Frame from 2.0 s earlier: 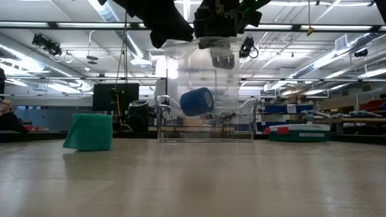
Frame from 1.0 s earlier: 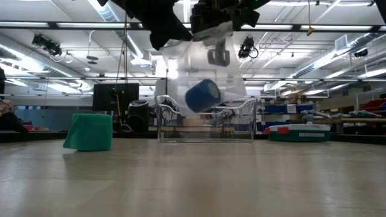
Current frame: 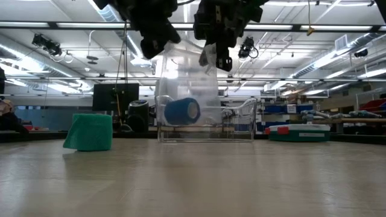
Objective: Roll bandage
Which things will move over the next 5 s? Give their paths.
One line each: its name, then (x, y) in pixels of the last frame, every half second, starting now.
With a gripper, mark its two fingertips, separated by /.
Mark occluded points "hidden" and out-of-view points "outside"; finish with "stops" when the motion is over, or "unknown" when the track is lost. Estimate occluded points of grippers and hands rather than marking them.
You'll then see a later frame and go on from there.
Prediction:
clear zip bag: (188, 85) (157, 102) (159, 99) (161, 97) (166, 93) (173, 88) (175, 83) (182, 79) (184, 78) (185, 81) (187, 84)
blue bandage roll: (182, 112) (138, 120) (142, 119) (146, 118) (153, 115) (162, 111) (163, 108) (173, 103) (176, 100) (178, 105) (180, 111)
green bandage roll: (90, 133) (80, 133) stops
left gripper: (177, 43)/(180, 41) (162, 61)/(165, 60) (163, 58)/(166, 56) (163, 54)/(166, 53) (165, 50)/(168, 48) (167, 46)/(170, 44) (167, 43)/(170, 40) (171, 40)/(174, 38) (171, 39)/(174, 35) (168, 37)/(171, 26) (166, 34)/(168, 18)
right gripper: (200, 64)/(203, 66) (200, 67)/(204, 68) (192, 47)/(196, 42) (185, 27)/(187, 15) (181, 31)/(182, 17) (180, 50)/(180, 37) (176, 57)/(177, 54) (177, 61)/(180, 61) (179, 64)/(183, 65) (181, 59)/(185, 61) (183, 55)/(186, 57)

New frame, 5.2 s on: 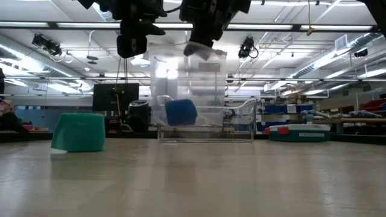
clear zip bag: (188, 85) (189, 83) (191, 82) (192, 81) (192, 82) (193, 84) (195, 85) (191, 84) (189, 83) (193, 81) (195, 77)
blue bandage roll: (181, 113) (183, 111) (186, 109) (188, 108) (188, 109) (189, 110) (192, 111) (187, 110) (184, 109) (188, 105) (190, 102)
green bandage roll: (80, 133) (80, 133) (80, 133) (80, 133) (80, 133) (87, 119) (105, 84) (143, 49) (178, 23) (176, 28) (177, 28)
left gripper: (165, 33)/(166, 14) (132, 54)/(135, 42) (100, 75)/(104, 70) (79, 93)/(86, 92) (76, 107)/(89, 108) (83, 105)/(97, 105) (104, 79)/(112, 74) (144, 46)/(151, 42) (182, 21)/(188, 18) (181, 26)/(186, 23) (183, 29)/(188, 25)
right gripper: (184, 53)/(187, 55) (185, 52)/(188, 54) (186, 51)/(189, 53) (186, 50)/(189, 52) (187, 50)/(190, 52) (188, 51)/(191, 53) (190, 53)/(193, 55) (187, 52)/(190, 55) (185, 52)/(188, 54) (188, 51)/(191, 52) (188, 47)/(192, 49)

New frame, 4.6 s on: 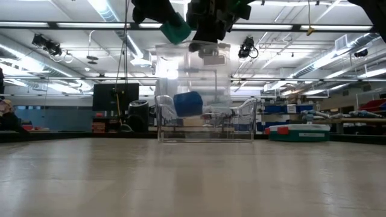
clear zip bag: (194, 80) (195, 76) (194, 76) (220, 84) (221, 82) (221, 81) (216, 81) (211, 81) (207, 77) (203, 73) (203, 73)
blue bandage roll: (188, 104) (190, 101) (189, 102) (230, 112) (231, 110) (230, 109) (221, 109) (212, 109) (204, 105) (199, 100) (199, 95)
green bandage roll: (176, 29) (178, 28) (179, 27) (186, 43) (189, 41) (191, 38) (190, 34) (188, 30) (186, 35) (186, 41) (187, 38)
left gripper: (180, 27)/(185, 24) (183, 29)/(188, 25) (184, 27)/(189, 24) (191, 43)/(195, 38) (194, 40)/(199, 35) (197, 37)/(201, 32) (195, 33)/(200, 29) (194, 30)/(198, 25) (192, 34)/(197, 30) (191, 39)/(196, 34) (194, 37)/(198, 33)
right gripper: (189, 50)/(192, 52) (188, 46)/(192, 48) (188, 46)/(191, 48) (198, 55)/(201, 57) (202, 53)/(205, 55) (204, 51)/(208, 53) (201, 50)/(205, 52) (198, 50)/(202, 52) (196, 42)/(199, 45) (194, 34)/(198, 36) (196, 26)/(201, 29)

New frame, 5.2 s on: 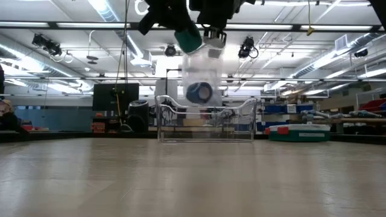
clear zip bag: (203, 72) (206, 93) (210, 114) (211, 122) (211, 123) (211, 123) (211, 123) (212, 124) stops
blue bandage roll: (199, 93) (205, 108) (212, 123) (214, 130) stops
green bandage roll: (188, 37) (186, 28) (183, 19) (179, 11) (176, 8) stops
left gripper: (195, 36)/(198, 32) (192, 26)/(196, 22) (189, 16)/(193, 12) (184, 5)/(188, 3) (180, 1)/(185, 0) stops
right gripper: (197, 24)/(202, 27) (198, 43)/(203, 46) (200, 63)/(204, 65) (197, 87)/(200, 89) (196, 102)/(199, 104) (196, 101)/(199, 103) (195, 104)/(198, 105) (200, 101)/(203, 102) (200, 64)/(202, 66) (200, 110)/(203, 111) (200, 112)/(204, 114)

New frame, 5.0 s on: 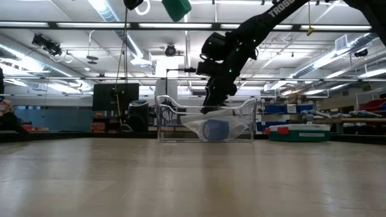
clear zip bag: (215, 124) (216, 125) (218, 127) (224, 112) (228, 59) (227, 59) (218, 93) (212, 94) (218, 99) (235, 95) (239, 95)
blue bandage roll: (216, 130) (214, 130) (218, 130) (223, 120) (220, 79) (224, 82) (216, 120) (208, 120) (216, 125) (235, 121) (238, 123)
green bandage roll: (177, 7) (176, 8) (176, 8) (176, 8) (180, 6) (190, 4) (192, 16) (195, 24) (189, 39) (184, 53) (183, 52)
left gripper: (181, 1)/(186, 0) (180, 1)/(185, 0) (180, 1)/(185, 0) (180, 1)/(185, 0) (183, 1)/(188, 0) outside (197, 8)/(202, 11) (202, 16)/(207, 19) (196, 29)/(201, 33) (191, 42)/(196, 46) (190, 43)/(195, 47)
right gripper: (200, 112)/(204, 114) (201, 118)/(205, 120) (208, 121)/(212, 123) (212, 91)/(215, 93) (224, 28)/(227, 30) (219, 24)/(223, 26) (206, 55)/(210, 58) (201, 58)/(204, 60) (199, 63)/(202, 65) (202, 57)/(205, 60) (208, 56)/(208, 54)

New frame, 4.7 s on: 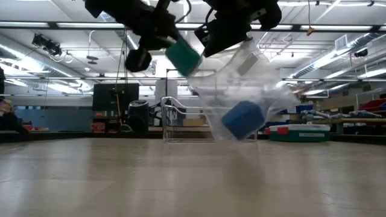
clear zip bag: (242, 93) (237, 97) (231, 101) (228, 103) (228, 103) (226, 101) (219, 89) (211, 78) (219, 93) (224, 96) (224, 82)
blue bandage roll: (243, 120) (235, 125) (227, 130) (223, 133) (223, 133) (221, 130) (211, 117) (202, 104) (218, 120) (229, 124) (229, 108)
green bandage roll: (183, 58) (184, 49) (185, 40) (187, 33) (190, 30) (191, 28) (195, 21) (198, 14) (199, 39) (199, 48) (202, 38)
left gripper: (189, 48)/(194, 52) (190, 39)/(195, 43) (191, 31)/(196, 35) (193, 24)/(198, 28) (196, 21)/(201, 25) (197, 18)/(203, 23) (199, 11)/(205, 15) (201, 4)/(208, 8) (204, 31)/(210, 33) (206, 41)/(211, 43) (210, 30)/(214, 32)
right gripper: (203, 55)/(206, 57) (212, 56)/(209, 51) (220, 58)/(212, 45) (224, 60)/(215, 45) (223, 68)/(216, 53) (223, 76)/(215, 59) (213, 64)/(210, 56) (204, 53)/(206, 54) (206, 68)/(209, 70) (207, 72)/(210, 75) (206, 59)/(209, 61)

